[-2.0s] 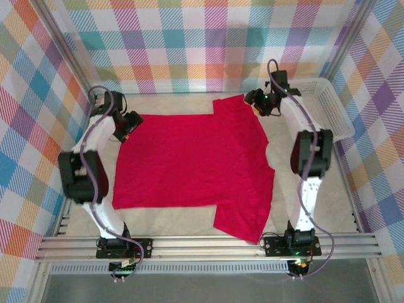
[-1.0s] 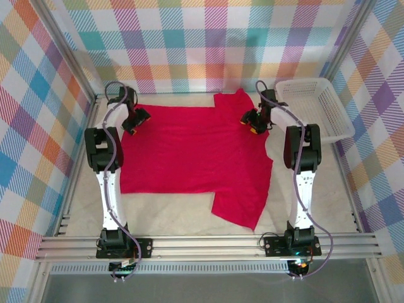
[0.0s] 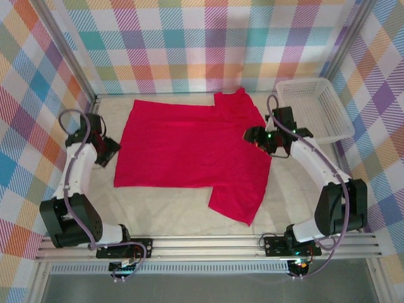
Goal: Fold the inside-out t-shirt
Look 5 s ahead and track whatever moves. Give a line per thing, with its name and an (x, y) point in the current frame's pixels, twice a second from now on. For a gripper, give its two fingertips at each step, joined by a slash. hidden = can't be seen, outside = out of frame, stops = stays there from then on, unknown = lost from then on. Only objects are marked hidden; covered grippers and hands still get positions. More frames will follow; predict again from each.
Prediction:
red t-shirt: (201, 150) (201, 150) (201, 150) (201, 150) (201, 150) (196, 151) (192, 154) (191, 151) (191, 146) stops
robot's left gripper: (108, 160)/(116, 150) (116, 188)/(122, 178) (119, 179)/(119, 179) (117, 178)/(117, 178) (118, 179)/(118, 179) (111, 178)/(111, 178) (109, 183)/(109, 183) (113, 175)/(113, 175) (112, 164)/(112, 164) (111, 162)/(115, 157) (126, 165)/(135, 157)
robot's right gripper: (246, 137)/(257, 144) (253, 161)/(264, 167) (251, 187)/(260, 190) (251, 219)/(255, 220) (246, 222)/(252, 224) (253, 208)/(253, 208) (261, 193)/(261, 194) (248, 144)/(248, 144) (239, 125)/(240, 125) (237, 119)/(240, 119) (235, 142)/(246, 146)

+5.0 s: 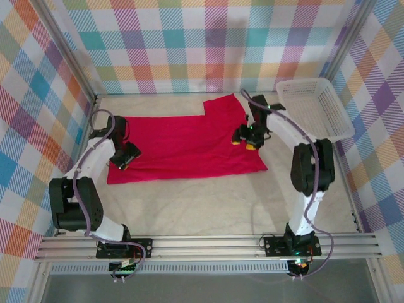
red t-shirt: (191, 145) (192, 148) (195, 152) (198, 154) (198, 154) (198, 154) (198, 153) (198, 153) (198, 156) (197, 164) (196, 171)
robot's left gripper: (126, 165)/(136, 157) (119, 185)/(126, 176) (113, 187)/(120, 177) (122, 177)/(126, 172) (119, 173)/(122, 170) (118, 173)/(120, 170) (116, 172)/(119, 169) (129, 163)/(132, 159) (134, 173)/(137, 170) (127, 182)/(132, 178) (127, 142)/(136, 135)
robot's right gripper: (235, 143)/(246, 147) (238, 165)/(247, 170) (248, 176)/(258, 180) (235, 161)/(244, 165) (230, 164)/(238, 168) (231, 157)/(232, 157) (211, 139)/(219, 140) (222, 144)/(233, 146) (224, 146)/(235, 150) (224, 165)/(238, 167) (227, 118)/(242, 120)

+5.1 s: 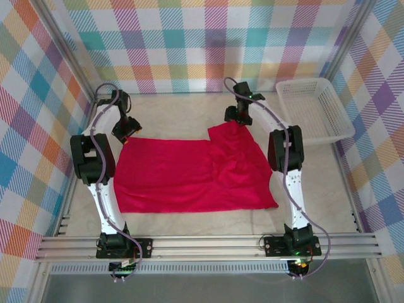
red t-shirt: (196, 172) (196, 172) (196, 172) (196, 172) (196, 172) (196, 171) (196, 171) (197, 166) (197, 162) (195, 168) (194, 176)
robot's left gripper: (126, 141)/(135, 134) (120, 143)/(129, 135) (126, 139)/(129, 137) (127, 138)/(127, 138) (127, 137)/(127, 137) (126, 136)/(126, 136) (126, 136)/(126, 136) (124, 133)/(124, 133) (123, 134)/(123, 134) (117, 145)/(117, 145) (113, 164)/(113, 164)
robot's right gripper: (229, 119)/(242, 121) (235, 118)/(236, 119) (233, 116)/(233, 116) (235, 93)/(235, 93) (234, 111)/(241, 112) (237, 117)/(245, 118) (239, 118)/(240, 118) (243, 102)/(243, 102) (242, 96)/(243, 96) (252, 120)/(253, 121) (262, 151)/(262, 151)

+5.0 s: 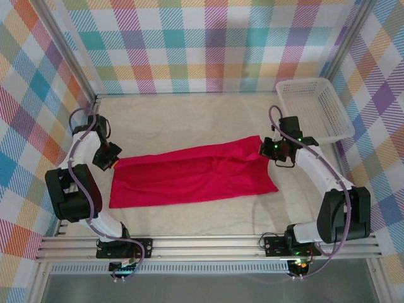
red t-shirt: (194, 176) (194, 177) (194, 177) (194, 177) (194, 176) (194, 176) (194, 176) (194, 184) (194, 185) (194, 175) (193, 172)
robot's left gripper: (113, 165)/(113, 165) (113, 173)/(114, 173) (112, 168)/(118, 161) (134, 171)/(139, 165) (134, 170)/(139, 164) (134, 165)/(139, 160) (136, 166)/(141, 161) (136, 161)/(141, 156) (132, 169)/(137, 163) (127, 166)/(132, 160) (131, 162)/(136, 156)
robot's right gripper: (262, 151)/(262, 151) (264, 162)/(264, 162) (258, 158)/(266, 162) (230, 156)/(239, 158) (228, 167)/(229, 167) (224, 168)/(233, 168) (226, 161)/(236, 163) (232, 181)/(244, 183) (234, 187)/(247, 191) (233, 158)/(248, 162) (235, 170)/(249, 173)

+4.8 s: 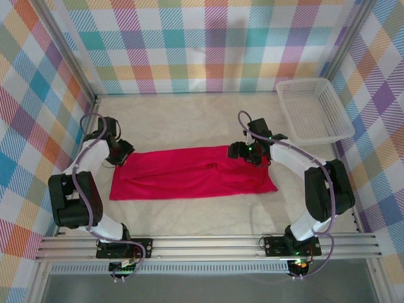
robot's left gripper: (126, 161)/(131, 154) (128, 165)/(134, 159) (128, 166)/(133, 160) (128, 167)/(134, 161) (129, 167)/(134, 161) (129, 166)/(134, 160) (128, 164)/(133, 158) (153, 166)/(158, 161) (151, 151)/(155, 146) (136, 153)/(140, 147) (131, 157)/(136, 152)
robot's right gripper: (230, 155)/(245, 159) (240, 183)/(255, 187) (251, 156)/(270, 162) (239, 165)/(258, 168) (243, 163)/(265, 164) (242, 166)/(260, 167) (239, 165)/(244, 165) (259, 161)/(260, 161) (265, 146)/(266, 147) (212, 152)/(214, 152) (174, 158)/(185, 156)

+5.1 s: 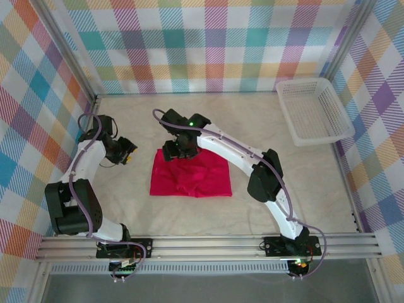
red t-shirt: (191, 171) (191, 171) (190, 171) (190, 170) (191, 170) (192, 171) (195, 173) (197, 175) (200, 177) stops
robot's left gripper: (130, 157)/(134, 151) (156, 158)/(161, 153) (199, 171)/(204, 167) (174, 186)/(179, 182) (164, 175)/(170, 171) (187, 184)/(192, 182) (152, 179)/(157, 175) (178, 177)/(184, 174) (182, 150)/(188, 147) (160, 161)/(169, 156) (163, 160)/(173, 156)
robot's right gripper: (169, 158)/(183, 155) (222, 167)/(222, 167) (222, 181)/(223, 181) (222, 180)/(222, 180) (223, 176)/(224, 176) (221, 171)/(221, 171) (227, 178)/(228, 178) (217, 164)/(219, 165) (212, 185)/(220, 186) (195, 144)/(206, 142) (201, 140)/(213, 140)

